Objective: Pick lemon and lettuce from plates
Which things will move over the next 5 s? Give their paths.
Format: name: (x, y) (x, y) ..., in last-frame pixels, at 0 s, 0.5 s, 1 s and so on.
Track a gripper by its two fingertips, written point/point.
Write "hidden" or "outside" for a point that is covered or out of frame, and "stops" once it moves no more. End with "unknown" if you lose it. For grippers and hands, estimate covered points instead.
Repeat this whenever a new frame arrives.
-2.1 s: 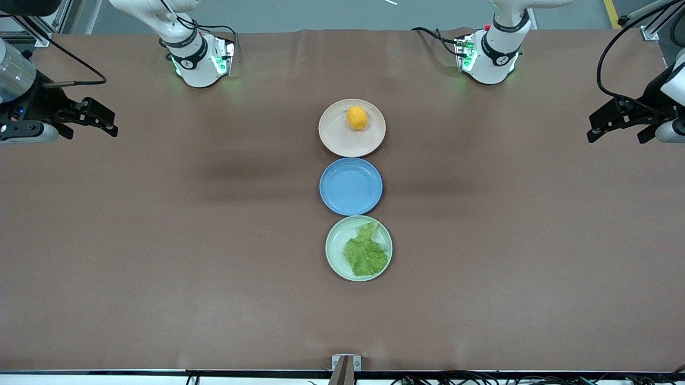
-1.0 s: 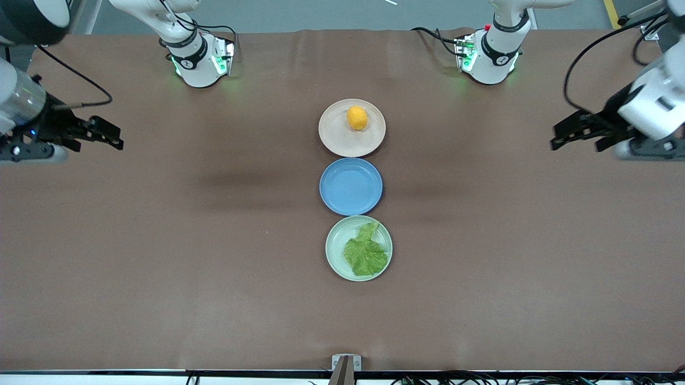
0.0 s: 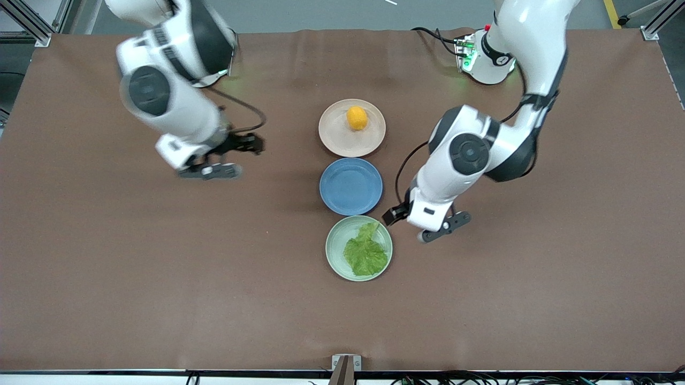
yellow lemon: (358, 118) (358, 118) (358, 118) (358, 118) (357, 118) (356, 119) (349, 126) (316, 149) (240, 179) (162, 207) (169, 207)
green lettuce leaf: (365, 251) (365, 251) (365, 251) (365, 251) (365, 251) (367, 250) (368, 250) (388, 243) (436, 224) (470, 205) (473, 203)
robot's left gripper: (391, 221)/(419, 208) (366, 251)/(386, 233) (363, 254)/(381, 236) (363, 253)/(377, 238) (365, 252)/(376, 240) (369, 248)/(370, 247) (364, 252)/(365, 251) (381, 250)/(382, 249) (442, 218)/(443, 217) (470, 203)/(471, 203) (484, 194)/(485, 194)
robot's right gripper: (220, 152)/(255, 152) (303, 127)/(334, 123) (340, 113)/(368, 109) (343, 115)/(369, 111) (344, 121)/(367, 116) (345, 120)/(365, 117) (346, 121)/(363, 119) (311, 146)/(330, 149) (220, 185)/(240, 189) (152, 205)/(171, 205) (165, 203)/(183, 202)

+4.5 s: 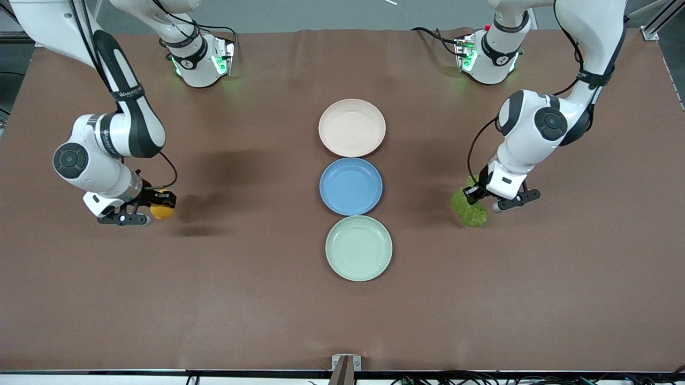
yellow lemon: (162, 207) (169, 207) (175, 206) stops
robot's left gripper: (470, 203)/(471, 203) (484, 194)/(485, 194) (483, 193)/(488, 193) (480, 193)/(504, 193) (527, 172)/(560, 172) (577, 145)/(618, 144) (604, 131)/(650, 129) (607, 127)/(652, 126) stops
robot's right gripper: (152, 205)/(172, 205) (165, 203)/(183, 202) (166, 204)/(185, 202) (149, 204)/(178, 202) (87, 189)/(121, 187) (55, 188)/(95, 187) (57, 185)/(96, 183) (64, 171)/(104, 169) (64, 140)/(104, 138) (67, 125)/(107, 123) (65, 129)/(105, 127)

